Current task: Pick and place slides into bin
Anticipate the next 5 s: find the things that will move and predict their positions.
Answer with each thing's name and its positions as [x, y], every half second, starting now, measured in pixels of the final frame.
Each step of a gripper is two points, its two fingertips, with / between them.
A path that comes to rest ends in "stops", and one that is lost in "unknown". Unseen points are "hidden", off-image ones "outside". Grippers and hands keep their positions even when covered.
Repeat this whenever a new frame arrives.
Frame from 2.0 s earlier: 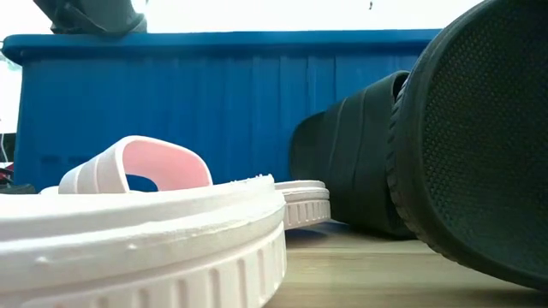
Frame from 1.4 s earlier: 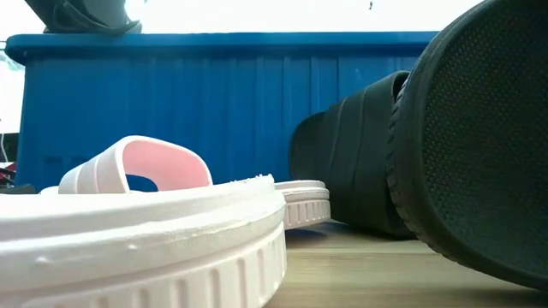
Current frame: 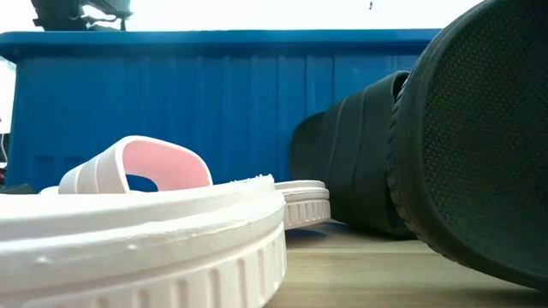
black robot gripper: [68, 98]/[98, 98] [77, 64]/[107, 64] outside outside outside outside outside outside outside outside outside

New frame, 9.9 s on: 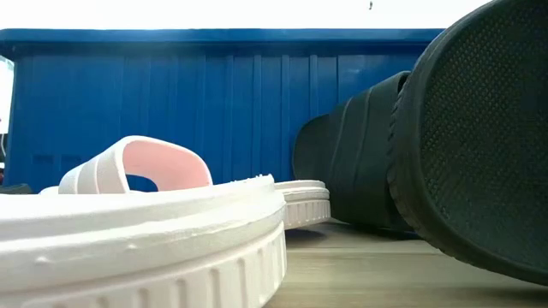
black slide sandal: [485, 141] [481, 100] [479, 75] hidden hidden hidden hidden hidden hidden hidden hidden

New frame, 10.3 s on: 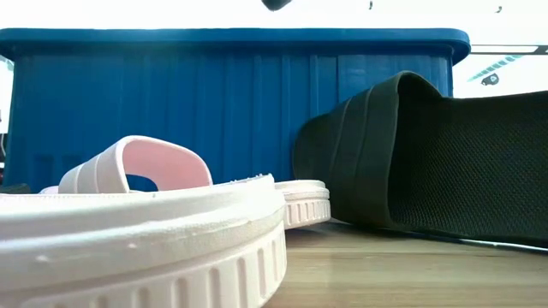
black slide sandal: [276, 3] [273, 4] [271, 3] hidden [250, 1] hidden hidden hidden [254, 2] hidden hidden

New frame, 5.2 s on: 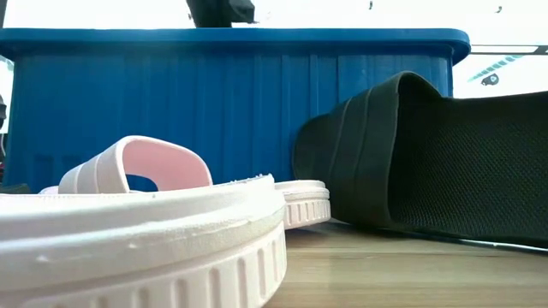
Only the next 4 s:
black slide sandal: [431, 163] [431, 163] [431, 163] [434, 171] [435, 174] stops
black robot gripper: [214, 73]/[230, 71] [205, 94]/[221, 92] [204, 107]/[219, 104] [196, 119]/[211, 117] [190, 125]/[206, 123] [182, 128]/[201, 126] [171, 133]/[194, 131] [162, 137]/[188, 134] [159, 137]/[187, 134]

